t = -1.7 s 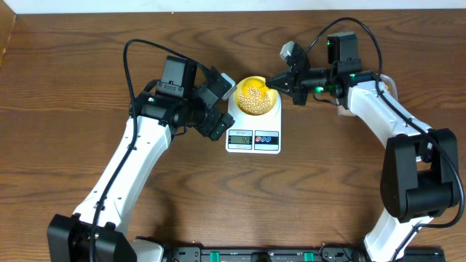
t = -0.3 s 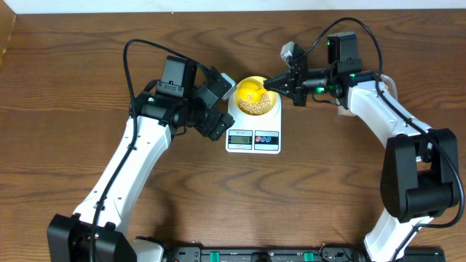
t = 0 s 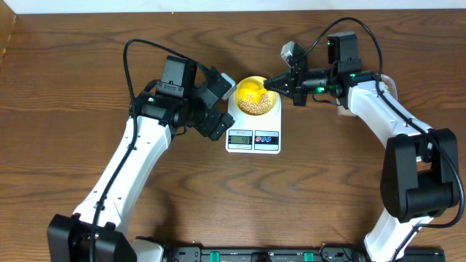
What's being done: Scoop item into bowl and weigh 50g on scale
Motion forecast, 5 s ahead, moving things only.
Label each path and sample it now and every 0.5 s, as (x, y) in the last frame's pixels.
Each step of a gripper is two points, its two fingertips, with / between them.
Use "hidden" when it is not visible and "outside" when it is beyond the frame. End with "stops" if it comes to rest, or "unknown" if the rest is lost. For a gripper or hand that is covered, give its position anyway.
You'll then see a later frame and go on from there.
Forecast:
yellow scoop: (255, 90) (255, 88) (256, 86) (256, 82) (256, 81) (256, 81) (257, 80) (262, 72) (291, 52) (335, 47) (361, 63)
robot's right gripper: (266, 85)/(266, 85) (266, 83)/(266, 83) (266, 82)/(266, 82) (266, 80)/(266, 80) (267, 80)/(267, 80) (267, 80)/(267, 80) (267, 80)/(267, 80) (272, 73)/(272, 73) (296, 49)/(296, 49) (356, 37)/(356, 37) (372, 62)/(372, 62)

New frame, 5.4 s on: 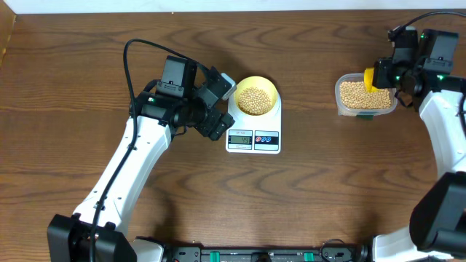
yellow scoop: (372, 79) (370, 85) (370, 84) (373, 78) (372, 82) (368, 85) (362, 89) (362, 88) (364, 87) (365, 83) (366, 79)
robot's right gripper: (376, 67)/(376, 67) (367, 72)/(367, 72) (373, 66)/(373, 66) (377, 62)/(377, 62) (378, 66)/(378, 66) (371, 73)/(371, 73) (363, 75)/(363, 75) (365, 74)/(365, 74) (371, 73)/(371, 73) (377, 66)/(377, 66) (374, 65)/(374, 65)

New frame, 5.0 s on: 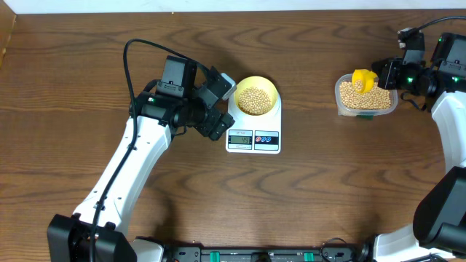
yellow scoop: (366, 79) (362, 78) (346, 73) (319, 67) (299, 69) (279, 71) (269, 71) stops
robot's right gripper: (374, 65)/(374, 65) (373, 65)/(373, 65) (363, 58)/(363, 58) (323, 51)/(323, 51) (286, 57)/(286, 57) (280, 59)/(280, 59) stops

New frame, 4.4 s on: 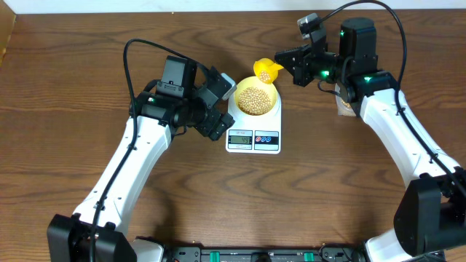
yellow scoop: (269, 70) (269, 70) (269, 71) (269, 70) (269, 70) (269, 72) (269, 74) (270, 73) (270, 73) (269, 74) (264, 79)
robot's right gripper: (277, 57)/(277, 57) (277, 57)/(277, 57) (277, 58)/(277, 58) (277, 57)/(277, 57) (277, 58)/(277, 58) (278, 61)/(278, 61) (278, 61)/(278, 61) (278, 61)/(278, 61) (278, 61)/(278, 61) (277, 63)/(277, 63) (271, 65)/(271, 65)

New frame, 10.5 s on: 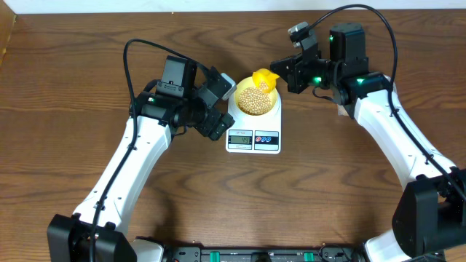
yellow scoop: (267, 79) (267, 78) (267, 76) (266, 76) (266, 76) (266, 76) (270, 74) (296, 62) (323, 64) (351, 66) (368, 67)
robot's right gripper: (273, 66)/(273, 66) (273, 65)/(273, 65) (273, 64)/(273, 64) (272, 64)/(272, 64) (272, 64)/(272, 64) (272, 64)/(272, 64) (273, 61)/(273, 61) (312, 45)/(312, 45) (354, 42)/(354, 42) (377, 49)/(377, 49) (382, 55)/(382, 55)

